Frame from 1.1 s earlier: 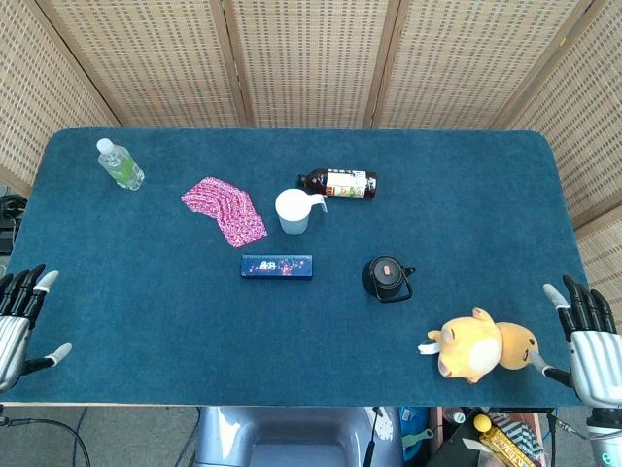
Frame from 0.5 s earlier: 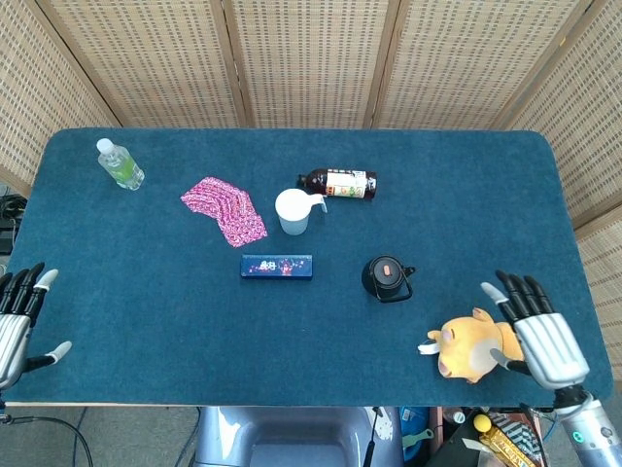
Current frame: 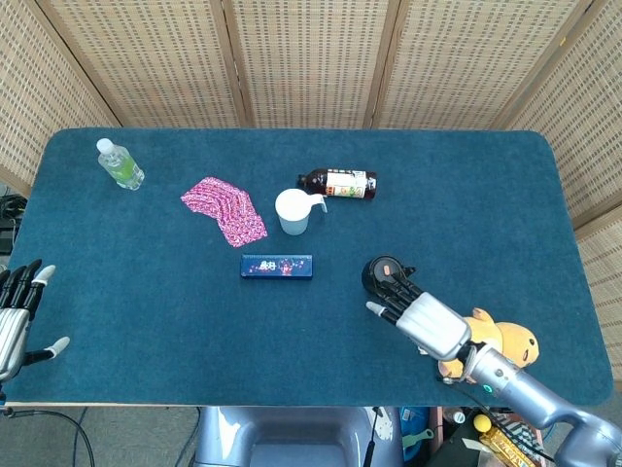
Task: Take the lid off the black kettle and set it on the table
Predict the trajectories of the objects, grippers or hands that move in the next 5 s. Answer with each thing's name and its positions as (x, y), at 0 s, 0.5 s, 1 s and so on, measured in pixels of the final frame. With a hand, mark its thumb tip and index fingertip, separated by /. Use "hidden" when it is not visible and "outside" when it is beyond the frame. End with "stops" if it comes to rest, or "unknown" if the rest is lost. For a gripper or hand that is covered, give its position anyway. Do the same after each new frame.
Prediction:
black kettle: (387, 278) (387, 278) (390, 277) (403, 270) (410, 266) stops
round black kettle lid: (387, 270) (387, 270) (390, 269) (404, 263) (411, 261) stops
right hand: (397, 322)/(367, 304) (388, 311)/(358, 301) (402, 298)/(377, 293) (429, 285)/(408, 285) (441, 279)/(421, 271) (434, 277)/(420, 238) (407, 268)/(401, 239) (406, 268)/(401, 242) (407, 268)/(404, 246) (409, 267)/(405, 248) (410, 267)/(406, 251)

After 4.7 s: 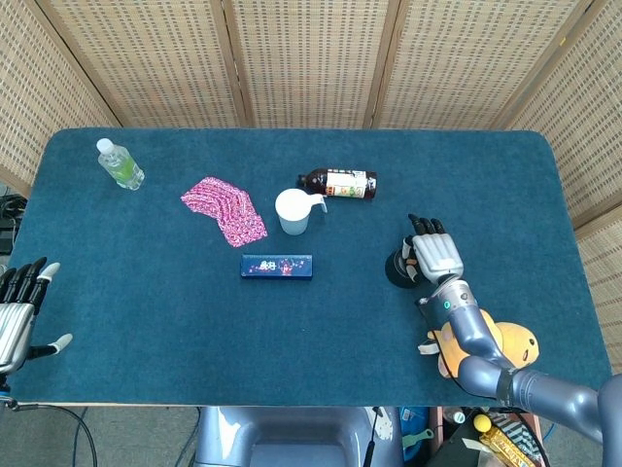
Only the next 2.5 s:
round black kettle lid: (411, 261) (412, 262) (394, 265) (371, 286) (366, 305) (366, 306)
right hand: (409, 267)/(405, 249) (410, 267)/(406, 252) (393, 270)/(387, 256) (368, 291)/(361, 278) (371, 308)/(350, 269) (409, 303)/(387, 248)

